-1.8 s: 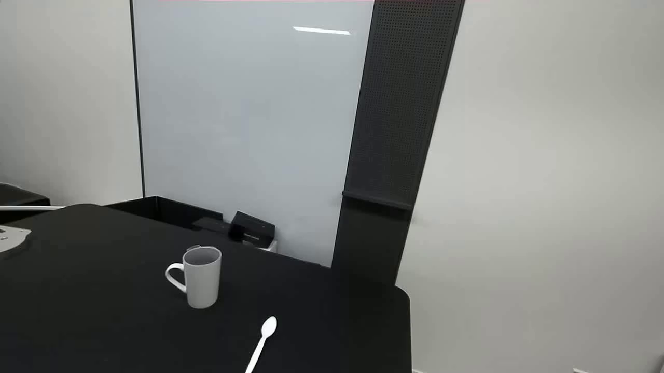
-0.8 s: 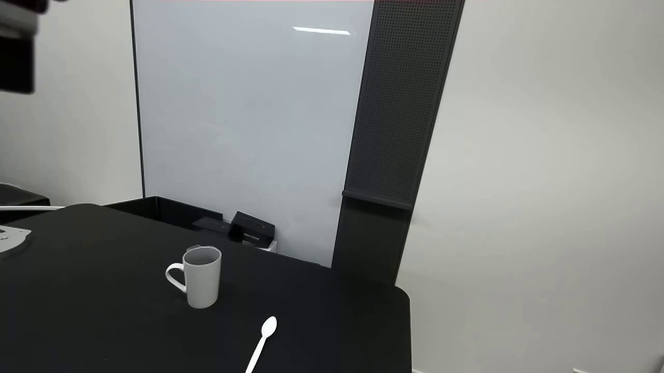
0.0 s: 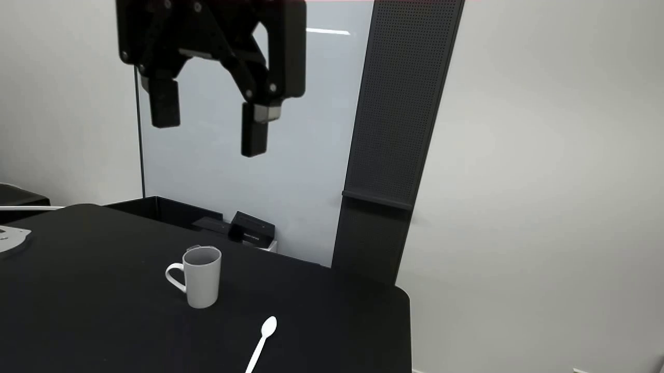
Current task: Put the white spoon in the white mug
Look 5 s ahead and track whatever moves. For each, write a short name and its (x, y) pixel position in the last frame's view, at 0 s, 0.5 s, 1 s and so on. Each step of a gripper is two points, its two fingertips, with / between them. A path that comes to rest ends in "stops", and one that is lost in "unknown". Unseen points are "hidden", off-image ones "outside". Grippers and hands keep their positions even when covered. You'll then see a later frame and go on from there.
gripper: (253, 150)/(172, 125) (317, 211)/(244, 186) (343, 280)/(277, 250) (347, 281)/(281, 252) (343, 277)/(279, 250) (288, 252)/(238, 235) (276, 251)/(229, 238) (278, 270)/(232, 257) (280, 282)/(236, 270) (277, 295)/(232, 283) (273, 324)/(230, 312)

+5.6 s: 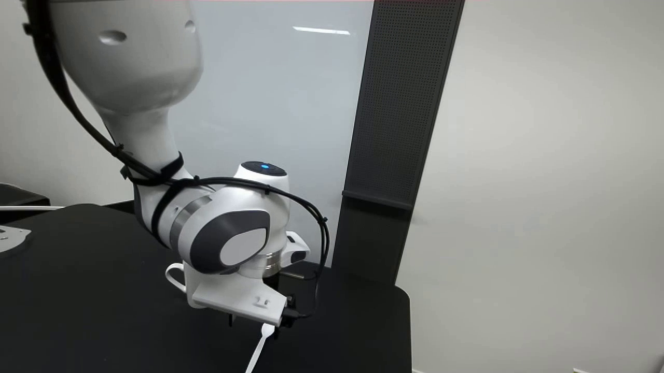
white plastic spoon: (260, 346) (260, 346) (260, 346) (260, 346) (265, 345) (275, 320) (268, 277) (236, 253) (203, 229) (185, 221) (184, 230)
gripper: (275, 336)/(235, 324) (274, 348)/(235, 338) (270, 362)/(230, 351) (261, 365)/(240, 360) (260, 363)/(254, 361) (271, 334)/(266, 331) (261, 283)/(257, 279) (226, 245)/(224, 241) (183, 218)/(183, 214) (169, 212)/(170, 208) (169, 223)/(170, 219)

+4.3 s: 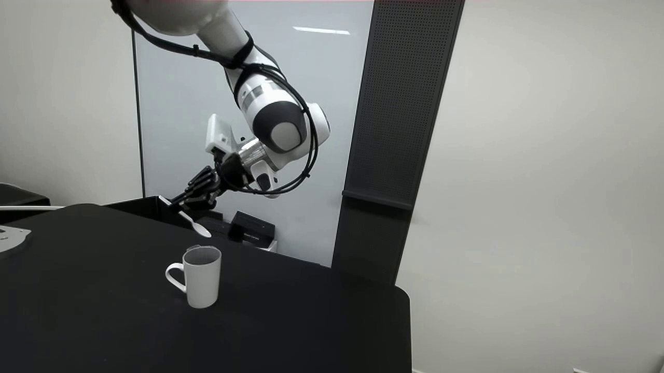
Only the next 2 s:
white plastic spoon: (186, 217) (184, 226) (187, 237) (197, 252) (206, 265)
gripper: (173, 212)/(174, 208) (167, 217)/(168, 213) (174, 232)/(176, 228) (182, 246)/(186, 238) (193, 239)/(195, 218)

